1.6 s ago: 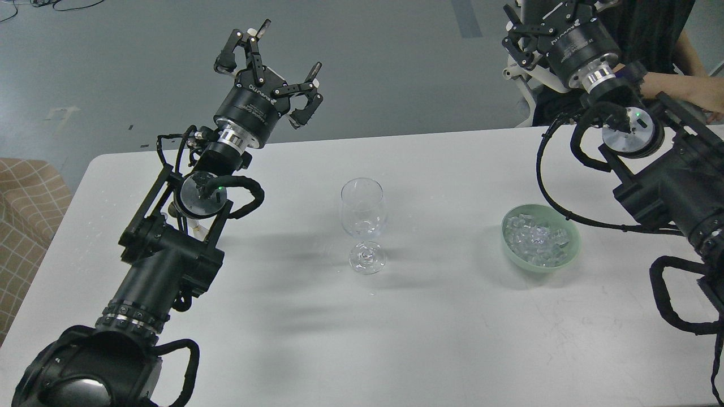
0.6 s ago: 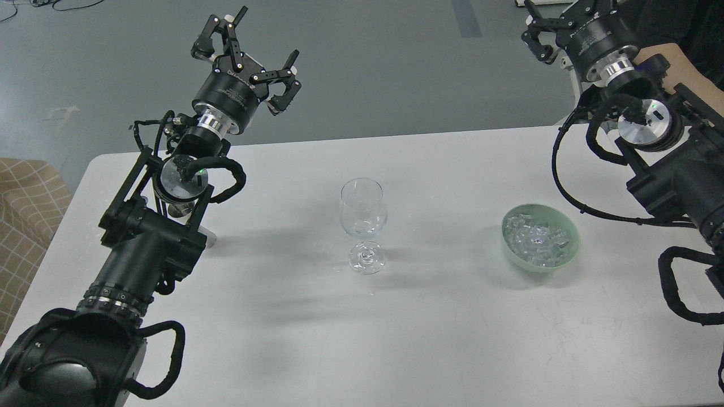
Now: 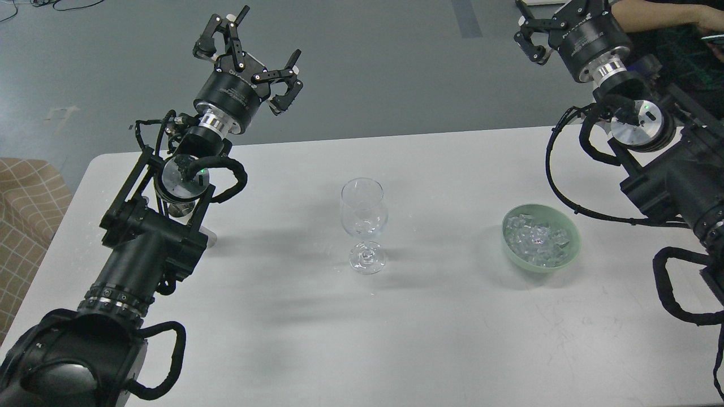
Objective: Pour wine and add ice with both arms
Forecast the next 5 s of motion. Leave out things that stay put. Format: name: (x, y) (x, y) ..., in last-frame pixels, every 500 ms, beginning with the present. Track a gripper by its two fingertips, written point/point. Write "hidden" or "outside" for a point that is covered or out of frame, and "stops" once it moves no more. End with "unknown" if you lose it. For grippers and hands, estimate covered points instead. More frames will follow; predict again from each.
robot's left gripper: (246, 10)/(294, 48) (247, 7)/(294, 47) (229, 13)/(277, 53) (137, 42)/(193, 78) (57, 156)/(121, 180) (100, 217)/(158, 232) (135, 224)/(188, 237) (149, 218)/(200, 229) (173, 210)/(220, 221) (182, 203)/(224, 212) (193, 200)/(214, 205)
robot's right gripper: outside/(523, 2) outside/(517, 4) outside/(512, 8) outside/(512, 8) outside/(501, 17) outside/(495, 21) stops

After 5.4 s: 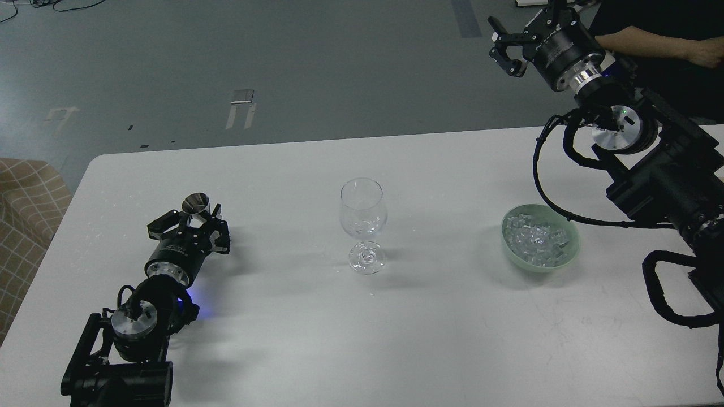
metal jigger: (199, 218) (200, 205) (200, 172) (225, 158) (252, 158) (275, 163) (292, 164) (303, 164) (316, 168) stops
robot's left gripper: (201, 202)/(212, 204) (204, 200)/(204, 200) (205, 168)/(205, 168) (226, 132)/(226, 132) (255, 147)/(255, 147) (285, 168)/(285, 168) (295, 163)/(295, 163) (304, 156)/(304, 156) (319, 159)/(319, 159) stops

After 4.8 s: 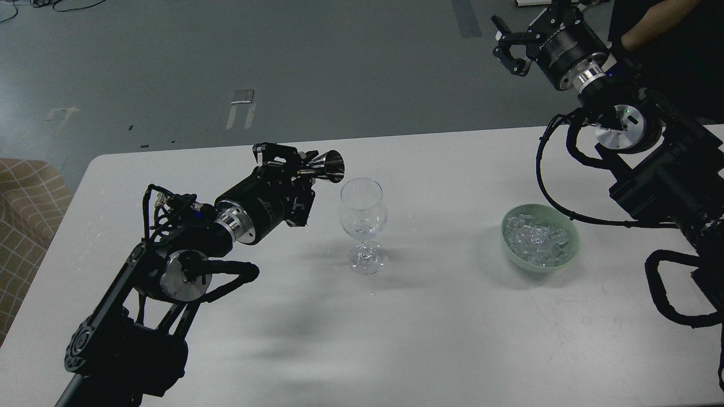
metal jigger: (317, 168) (316, 164) (317, 161) (317, 155) (318, 150) (302, 143) (238, 138) (211, 160) (209, 195) (211, 210) (216, 218)
robot's left gripper: (316, 157)/(316, 157) (315, 147)/(315, 147) (314, 144)/(314, 144) (315, 137)/(315, 137) (315, 125)/(315, 125) (308, 116)/(308, 116) (217, 100)/(224, 105) (212, 152)/(224, 156) (206, 191)/(222, 195) (205, 190)/(225, 196) (201, 190)/(231, 199)

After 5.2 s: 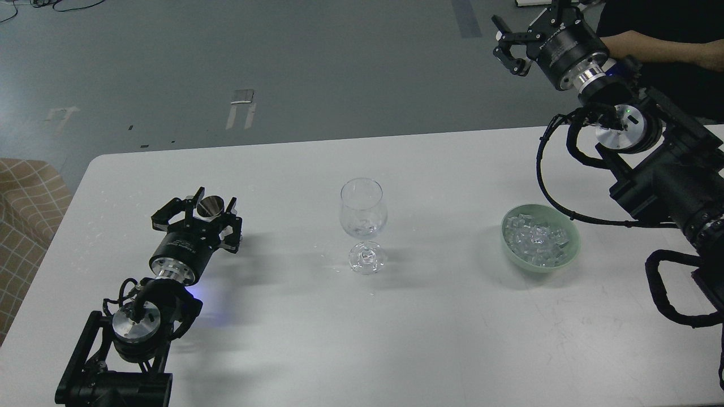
robot's left gripper: (198, 189)/(233, 200) (178, 175)/(226, 192) (165, 138)/(219, 164) (138, 64)/(191, 104) (178, 56)/(220, 101) (182, 60)/(223, 104) stops
robot's right gripper: outside/(498, 18) outside/(500, 16) outside/(513, 24) (565, 40)/(559, 90) (578, 129)/(613, 134) (555, 182)/(595, 170) (531, 223)/(568, 206) (523, 228)/(548, 217) (523, 236)/(544, 227) (529, 234)/(539, 229) (531, 225)/(531, 225)

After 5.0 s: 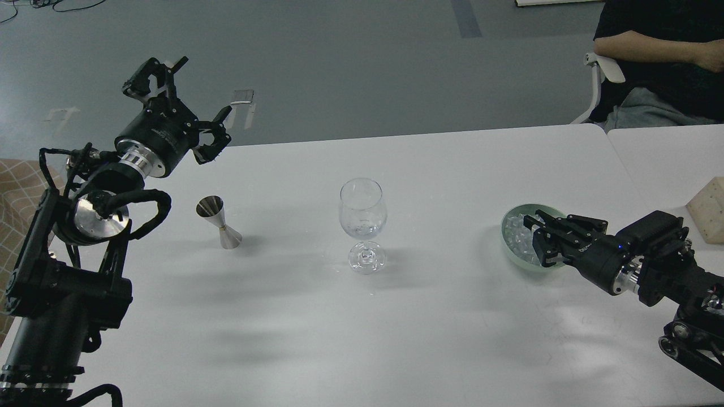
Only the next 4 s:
clear ice cube: (534, 218) (471, 200) (408, 182) (361, 172) (362, 200) (363, 226) stops
robot's left gripper: (184, 59)/(225, 104) (184, 56)/(225, 101) (184, 56)/(226, 101) (185, 57)/(226, 101) (185, 57)/(226, 101) (184, 56)/(226, 101) (183, 56)/(225, 101) (180, 46)/(222, 90) (188, 25)/(230, 68)
robot's right gripper: (529, 221)/(529, 221) (482, 126)/(482, 126) (376, 156)/(376, 156) (354, 178)/(355, 176) (346, 189)/(357, 173) (342, 195)/(364, 161) (353, 109)/(391, 74) outside outside

